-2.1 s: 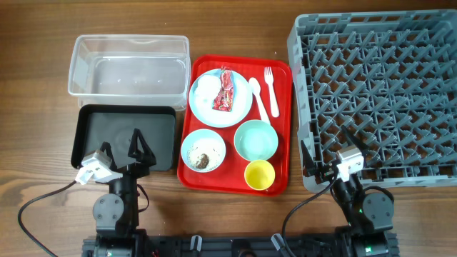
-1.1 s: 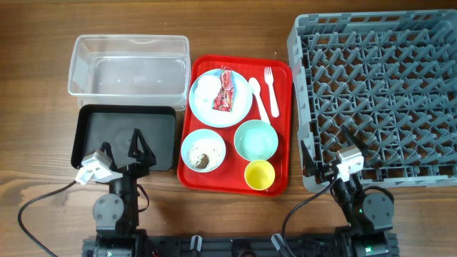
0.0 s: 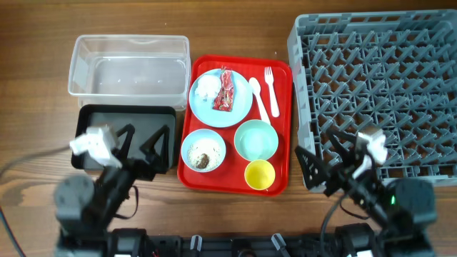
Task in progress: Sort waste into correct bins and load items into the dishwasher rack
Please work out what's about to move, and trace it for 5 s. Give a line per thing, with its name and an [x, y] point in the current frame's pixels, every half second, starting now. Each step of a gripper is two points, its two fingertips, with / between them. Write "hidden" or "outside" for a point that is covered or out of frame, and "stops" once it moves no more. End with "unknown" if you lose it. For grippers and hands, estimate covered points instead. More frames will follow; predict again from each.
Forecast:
yellow cup: [259, 175] [259, 175] [259, 175] [244, 148] [236, 122] [259, 127] [295, 121] [319, 132] [327, 145] stops
robot's left gripper: [133, 125]/[166, 126] [170, 129]/[200, 126] [235, 168]/[257, 178] [238, 158]/[238, 158] [223, 119]/[223, 119] [233, 130]/[233, 130] [228, 125]/[237, 126] [227, 124]/[238, 124] [226, 125]/[238, 125] [192, 142]/[219, 141] [214, 152]/[230, 155]
robot's right gripper: [297, 145]/[326, 130] [288, 114]/[319, 107] [298, 114]/[332, 117] [297, 115]/[330, 119] [269, 135]/[282, 109] [240, 146]/[243, 120] [260, 141]/[271, 123] [326, 137]/[349, 144] [325, 138]/[355, 149] [318, 104]/[349, 106] [313, 107]/[343, 111]

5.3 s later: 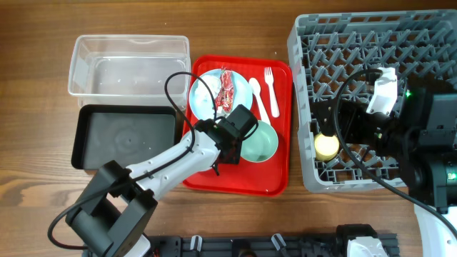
light blue bowl: hidden [201, 147] [152, 133] [157, 125] [157, 125] [164, 131] [183, 131] hidden [208, 159] stops
robot's left gripper: [222, 151]/[222, 152] [218, 142]/[218, 143] [163, 121]/[163, 121] [154, 109]/[154, 109] [151, 113]/[151, 113] [153, 126]/[153, 126] [186, 139]/[186, 139] [221, 155]/[221, 155] [219, 148]/[241, 153] [216, 103]/[238, 105] [216, 92]/[243, 95]

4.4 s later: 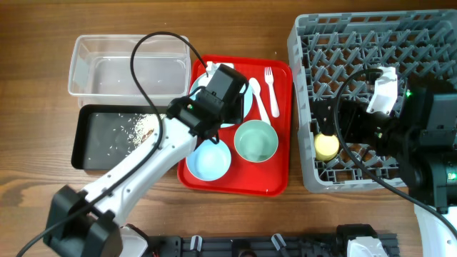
crumpled white napkin: [208, 87] [208, 87] hidden hidden hidden [157, 66] stops
robot's left gripper: [218, 102]/[240, 104] [214, 100]/[242, 103] [202, 86]/[229, 87] [213, 87]/[213, 87] [170, 56]/[175, 55] [199, 72]/[222, 74] [217, 92]/[237, 96] [225, 101]/[225, 101] [160, 62]/[168, 61] [136, 78]/[180, 76] [130, 94]/[175, 93]

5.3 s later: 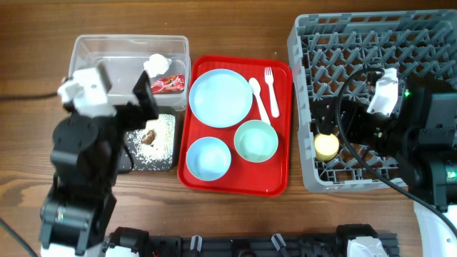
green bowl: [256, 141] [256, 141] [256, 141] [256, 141] [256, 141] [256, 141] [264, 137] [323, 106] [382, 76] [397, 81] [394, 83]
robot's left gripper: [98, 79]/[146, 74] [90, 127]/[133, 122] [116, 134]/[153, 133] stops
robot's right gripper: [311, 107]/[345, 114] [312, 106]/[345, 114] [312, 106]/[345, 114] [312, 106]/[345, 114] [280, 140]/[308, 135] [255, 138]/[280, 136] [268, 141]/[278, 140] [290, 127]/[290, 127] [409, 95]/[409, 95] [409, 94]/[410, 94] [408, 89]/[409, 89]

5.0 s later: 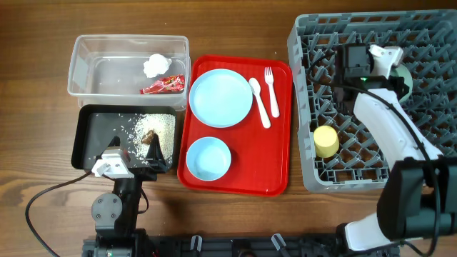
light blue bowl: [208, 159] [208, 159] [208, 159] [210, 159] [271, 139] [367, 104] [442, 78] [435, 82] stops
green bowl: [394, 83] [375, 86] [361, 92] [356, 94] stops
robot's right gripper: [407, 89]/[408, 89] [384, 91]/[391, 89] [289, 95]/[310, 85] [221, 163]/[239, 153] [247, 141]/[247, 141] [428, 83]/[428, 83] outside [447, 84]/[447, 84] [439, 86]/[440, 86] [445, 90]/[445, 90] [448, 87]/[448, 87]

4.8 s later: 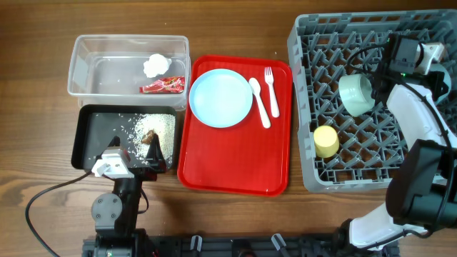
light blue bowl: [435, 83] [429, 81] [398, 91] [395, 92] stops
light blue plate: [221, 98] [221, 98] [221, 98] [221, 98] [220, 99] [229, 98] [283, 72] [338, 45] [350, 38] [340, 43] [340, 44]
robot's right gripper: [448, 89]/[449, 89] [440, 87]/[440, 87] [374, 74]/[395, 71] [241, 127]/[265, 116] [241, 107]/[259, 109] [249, 117]/[249, 117] [323, 61]/[323, 61] [395, 25]/[395, 25] [363, 32]/[378, 27] [273, 78]/[298, 64] [250, 101]/[269, 96]

